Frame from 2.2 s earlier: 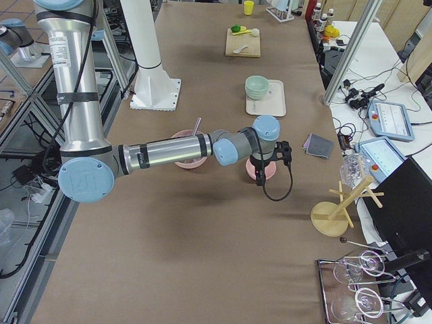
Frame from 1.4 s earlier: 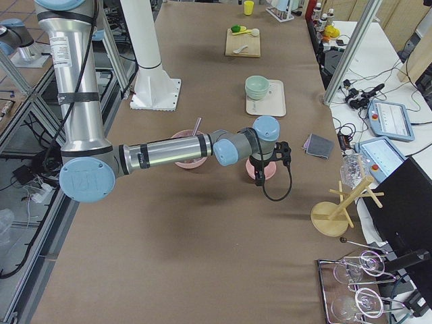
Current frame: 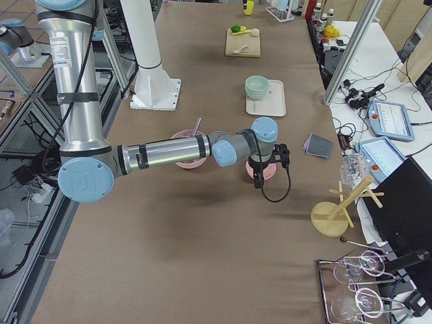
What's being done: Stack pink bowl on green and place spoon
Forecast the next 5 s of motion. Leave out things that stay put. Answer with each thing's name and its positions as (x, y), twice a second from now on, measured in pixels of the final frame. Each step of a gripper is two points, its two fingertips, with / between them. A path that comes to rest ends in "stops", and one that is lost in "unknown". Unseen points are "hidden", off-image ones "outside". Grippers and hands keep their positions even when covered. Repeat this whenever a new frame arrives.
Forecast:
small pink bowl: (261, 169) (261, 169) (261, 169) (261, 169) (261, 169) (261, 169) (261, 169) (261, 169) (262, 159) (266, 141) (270, 122)
right gripper: (258, 188)/(258, 184) (259, 192)/(259, 188) (259, 193)/(259, 189) (256, 190)/(256, 185) (253, 187)/(253, 182) (252, 185)/(252, 181) (254, 185)/(255, 180) (256, 184)/(257, 179) (258, 174)/(259, 169) (260, 154)/(262, 150) (262, 134)/(264, 131)

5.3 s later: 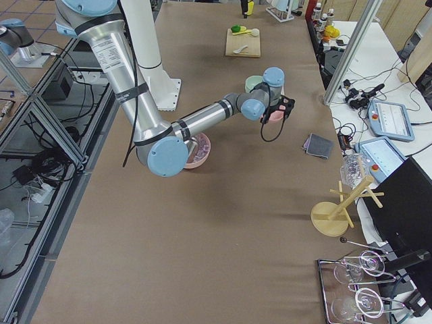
small pink bowl: (272, 112) (267, 97) (262, 82) (259, 76) (258, 79) stops
white spoon: (240, 49) (240, 49) (240, 49) (240, 49) hidden hidden hidden hidden (266, 70) (266, 74) (266, 79)
right gripper: (263, 123)/(265, 120) (257, 107)/(259, 104) (250, 91)/(253, 88) (246, 84)/(249, 82) (245, 86)/(248, 84) (244, 90)/(248, 88) (245, 99)/(249, 98) (246, 109)/(250, 107) (248, 128)/(251, 126) (252, 146)/(253, 143) (256, 161)/(257, 158)
left gripper: (245, 18)/(244, 16) (245, 24)/(244, 21) (245, 30)/(244, 27) (244, 36)/(244, 34) (243, 44)/(243, 41) (243, 50)/(243, 47) (250, 53)/(249, 51) (256, 56)/(255, 54) (263, 68)/(262, 66) (263, 64)/(262, 61) (258, 51)/(258, 48)

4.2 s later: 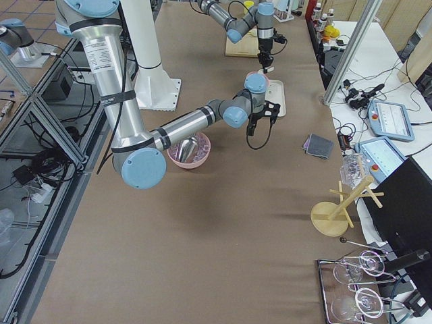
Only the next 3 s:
white spoon: (266, 70) (266, 75) (266, 80) (266, 84) stops
right gripper: (249, 136)/(251, 133) (253, 151)/(255, 148) (257, 166)/(258, 163) (261, 184)/(261, 179) (263, 207)/(262, 203) (263, 219)/(261, 215) (263, 220)/(261, 216)
left gripper: (265, 73)/(265, 70) (261, 60)/(261, 57) (257, 47)/(257, 44) (252, 34)/(252, 31) (242, 21)/(242, 18) (239, 14)/(239, 11) (241, 11)/(241, 9)

